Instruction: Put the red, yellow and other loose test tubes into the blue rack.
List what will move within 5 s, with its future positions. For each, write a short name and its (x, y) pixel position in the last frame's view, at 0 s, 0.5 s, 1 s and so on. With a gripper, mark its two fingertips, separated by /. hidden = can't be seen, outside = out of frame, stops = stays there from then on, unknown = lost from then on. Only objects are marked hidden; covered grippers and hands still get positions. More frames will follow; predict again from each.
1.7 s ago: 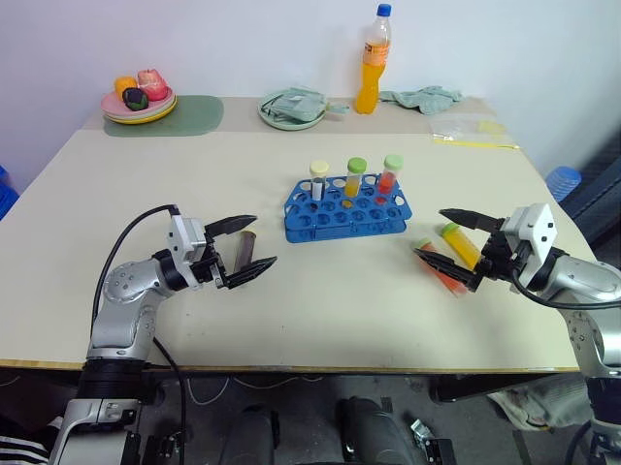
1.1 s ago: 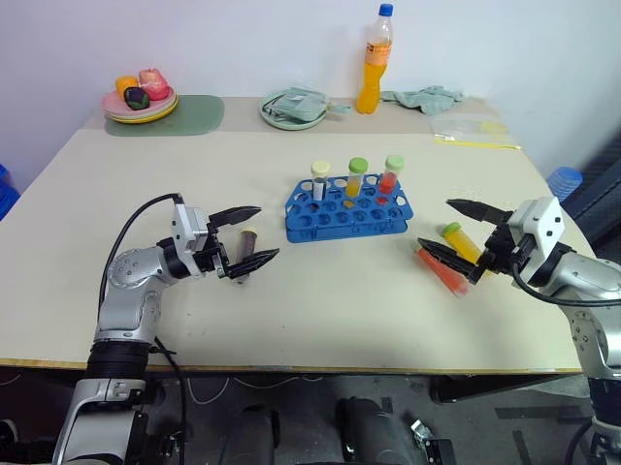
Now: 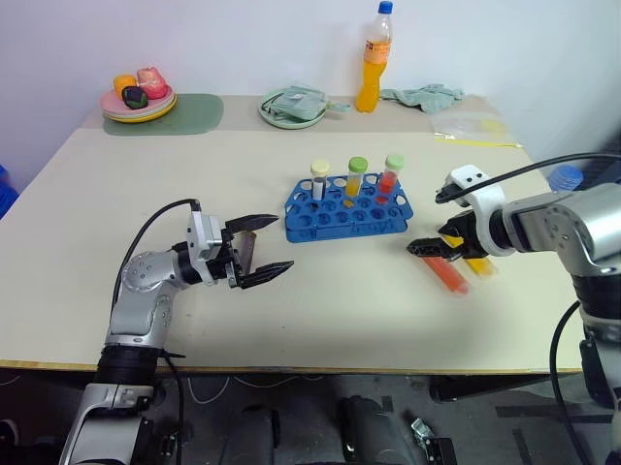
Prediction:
red test tube with green cap: (441, 267) (440, 266) (440, 265) (421, 228) (402, 176) (400, 182) (393, 188) (390, 189) (397, 191) (395, 199) (395, 201)
left gripper: (279, 217)/(295, 262) (275, 220)/(293, 264) (271, 223)/(290, 267) (269, 221)/(288, 265) (264, 213)/(283, 257) (258, 208)/(276, 253) (254, 209)/(272, 253) (252, 207)/(270, 251) (254, 205)/(272, 249) (257, 203)/(277, 247) (264, 209)/(283, 252)
right gripper: (407, 248)/(438, 231) (416, 256)/(442, 236) (426, 264)/(447, 242) (410, 232)/(430, 216) (391, 176)/(410, 169) (389, 177)/(410, 173) (384, 185)/(403, 180) (381, 186)/(401, 183) (396, 187)/(420, 181) (417, 189)/(452, 170) (442, 219)/(475, 201)

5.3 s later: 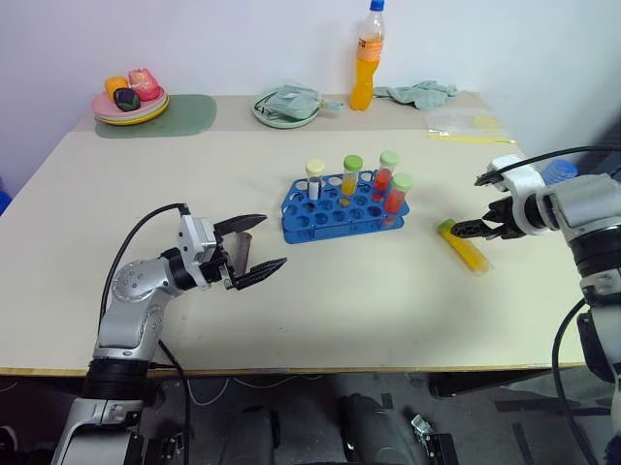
yellow test tube with green cap: (467, 249) (458, 250) (449, 251) (394, 239) (355, 192) (359, 189) (352, 188) (357, 188) (362, 190) (359, 197) (357, 207)
left gripper: (268, 216)/(287, 259) (268, 215)/(288, 257) (268, 214)/(290, 256) (266, 211)/(288, 254) (264, 211)/(285, 252) (259, 212)/(279, 253) (258, 210)/(279, 253) (257, 210)/(278, 252) (257, 209)/(278, 251) stops
right gripper: (450, 231)/(482, 216) (444, 241)/(470, 227) (437, 252)/(457, 238) (383, 246)/(401, 232) (342, 195)/(365, 190) (348, 187)/(370, 186) (342, 187)/(364, 184) (346, 186)/(368, 185) (350, 188)/(371, 191) (348, 195)/(370, 196) (343, 207)/(372, 196)

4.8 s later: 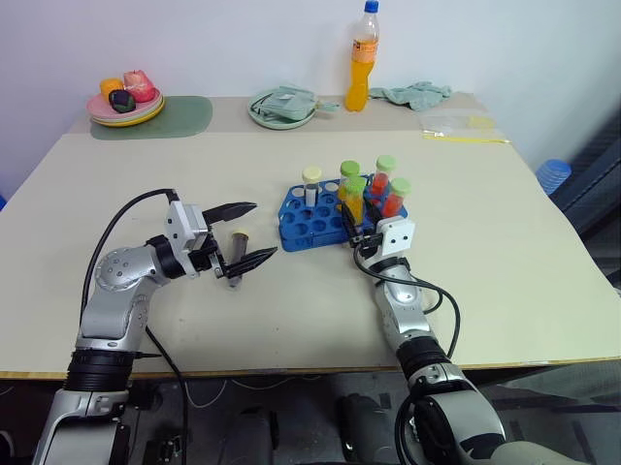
yellow test tube with green cap: (354, 204) (361, 210) (361, 210) (365, 211) (361, 210) (362, 210) (364, 211) stops
dark test tube with cream cap: (244, 256) (244, 256) (244, 256) (244, 256) (244, 256) (238, 251) (230, 245) (223, 239) (265, 206) (318, 195) (335, 204)
left gripper: (257, 204)/(278, 248) (258, 205)/(279, 247) (243, 217)/(266, 256) (213, 199)/(246, 229) (219, 224)/(246, 241) (221, 234)/(242, 246) (218, 236)/(237, 245) (215, 238)/(232, 243) (258, 206)/(275, 212) (313, 189)/(327, 199) (332, 196)/(346, 208)
right gripper: (343, 202)/(366, 199) (344, 214)/(382, 193) (378, 238)/(400, 198) (376, 254)/(389, 205) (361, 253)/(376, 206) (357, 253)/(373, 206) (355, 253)/(371, 207) (352, 254)/(369, 208) (352, 246)/(371, 202) (352, 237)/(374, 195) (361, 242)/(384, 201)

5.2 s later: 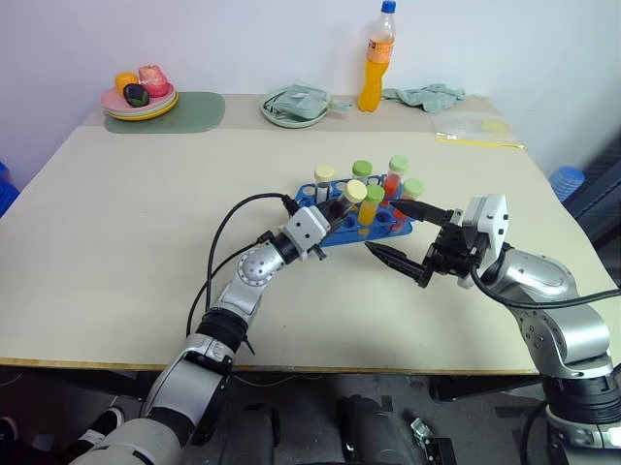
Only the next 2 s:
left gripper: (335, 200)/(348, 212) (330, 199)/(344, 213) (317, 201)/(341, 218) (288, 200)/(317, 230) (246, 208)/(272, 244)
right gripper: (365, 242)/(388, 201) (368, 240)/(392, 199) (366, 235)/(391, 194) (369, 240)/(393, 199) (377, 248)/(400, 207)

